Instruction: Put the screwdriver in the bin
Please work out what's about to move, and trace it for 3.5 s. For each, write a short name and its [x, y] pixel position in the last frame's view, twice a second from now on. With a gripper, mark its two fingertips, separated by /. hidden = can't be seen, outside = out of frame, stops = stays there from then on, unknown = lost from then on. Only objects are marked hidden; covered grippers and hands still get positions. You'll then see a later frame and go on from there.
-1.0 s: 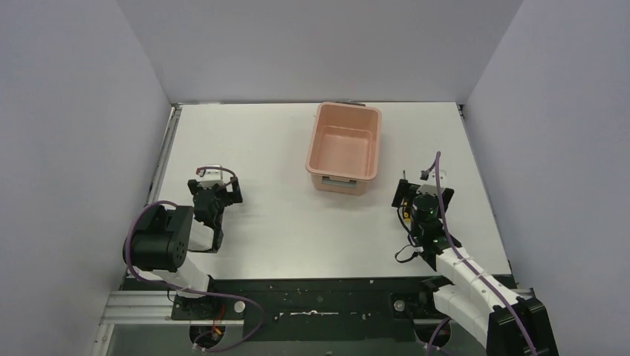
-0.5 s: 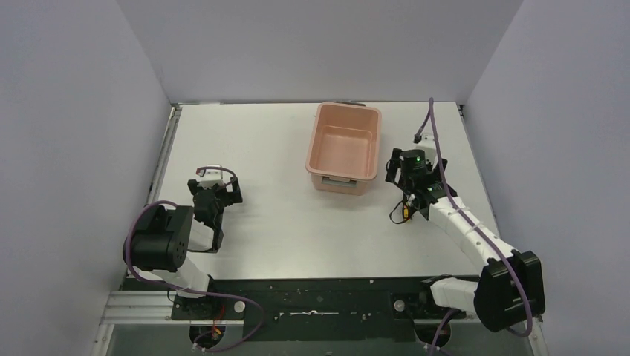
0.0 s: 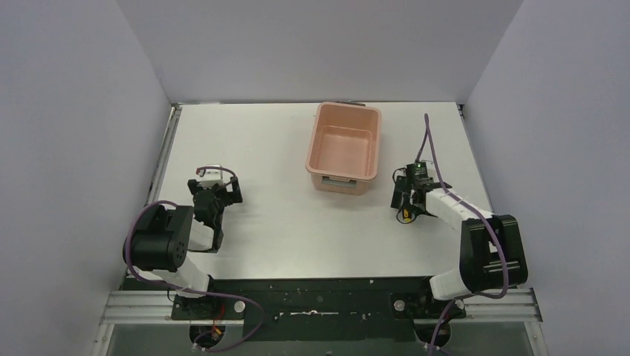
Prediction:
yellow and black screwdriver: [406, 197] [406, 191] [413, 148] [366, 125] [346, 148] [344, 157] stops
right gripper: [395, 206]/[426, 208] [402, 201]/[411, 202] [408, 159]/[418, 160] [360, 138]/[370, 139] [341, 158]/[352, 158] [333, 164]/[362, 167] [356, 144]/[394, 148] [413, 145]/[452, 150]

